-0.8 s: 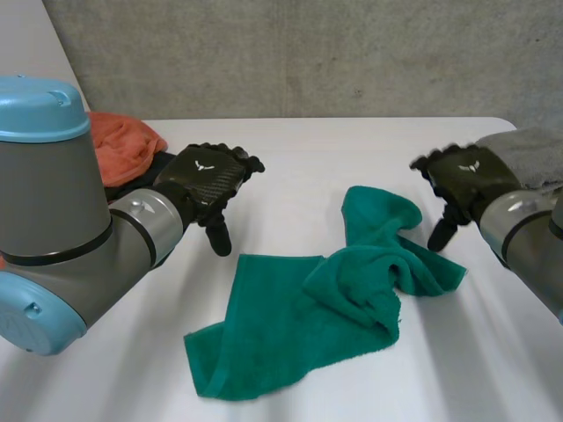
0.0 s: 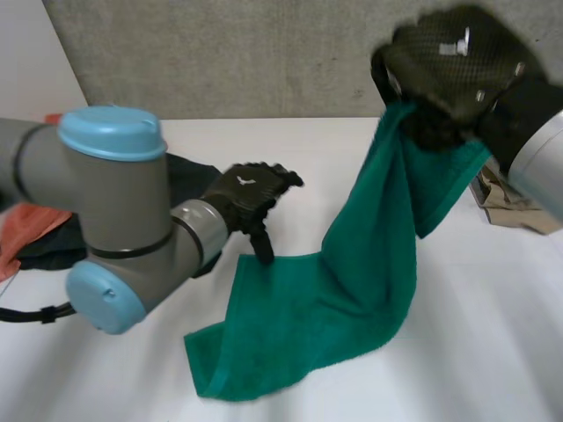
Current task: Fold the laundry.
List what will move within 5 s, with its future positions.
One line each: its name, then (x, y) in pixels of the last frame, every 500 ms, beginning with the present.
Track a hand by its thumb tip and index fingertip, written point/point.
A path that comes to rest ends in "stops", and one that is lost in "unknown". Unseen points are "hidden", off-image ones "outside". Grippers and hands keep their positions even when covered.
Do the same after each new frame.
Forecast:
green towel: (339, 273) (356, 215) (298, 192) (280, 197) (317, 208) (317, 255) (307, 279) (306, 284) (306, 285) (308, 282) (312, 274)
left robot hand: (267, 260)/(300, 183) (220, 178)/(223, 156) (190, 205)/(195, 180) (157, 236)/(164, 207) (88, 199)/(99, 175) (124, 227)/(141, 193) (185, 373)/(213, 303) (198, 401)/(229, 328) (200, 404)/(235, 323) (201, 385)/(233, 310) (201, 332)/(221, 291)
right robot hand: (408, 125)/(391, 100) (463, 67)/(450, 46) (416, 167)/(401, 143) (410, 233)/(392, 205) (483, 186)/(463, 164) (470, 213)/(452, 190) (474, 231)/(457, 209) (472, 240)/(458, 216) (468, 246)/(454, 220) (466, 248)/(451, 222) (466, 250)/(449, 224)

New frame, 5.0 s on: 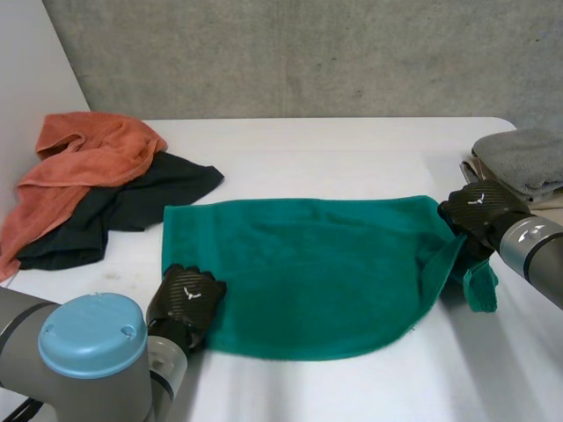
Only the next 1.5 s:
green towel: (312, 274) (331, 249) (316, 131) (294, 123)
left robot hand: (201, 332)/(221, 291) (144, 259)/(157, 233) (107, 62)/(115, 53) (125, 126)/(129, 109)
right robot hand: (466, 250)/(449, 224) (494, 235)/(471, 213) (505, 77)/(491, 55) (444, 128)/(431, 103)

